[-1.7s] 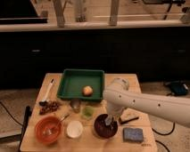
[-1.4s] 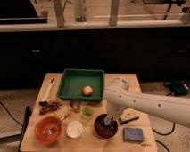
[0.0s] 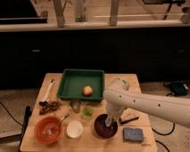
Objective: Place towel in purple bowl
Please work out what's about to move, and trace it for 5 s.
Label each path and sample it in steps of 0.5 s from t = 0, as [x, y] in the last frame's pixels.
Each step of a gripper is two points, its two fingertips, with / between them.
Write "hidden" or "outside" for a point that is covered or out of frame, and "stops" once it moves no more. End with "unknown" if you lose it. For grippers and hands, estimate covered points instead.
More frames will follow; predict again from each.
blue-gray towel: [110, 121] [110, 122] [108, 123] [107, 125] [107, 126] stops
robot's right gripper: [118, 123]/[108, 118] [114, 121]/[111, 120] [112, 122]/[111, 122] [113, 125]/[107, 123] [118, 128]/[100, 122] [121, 127]/[98, 121] stops

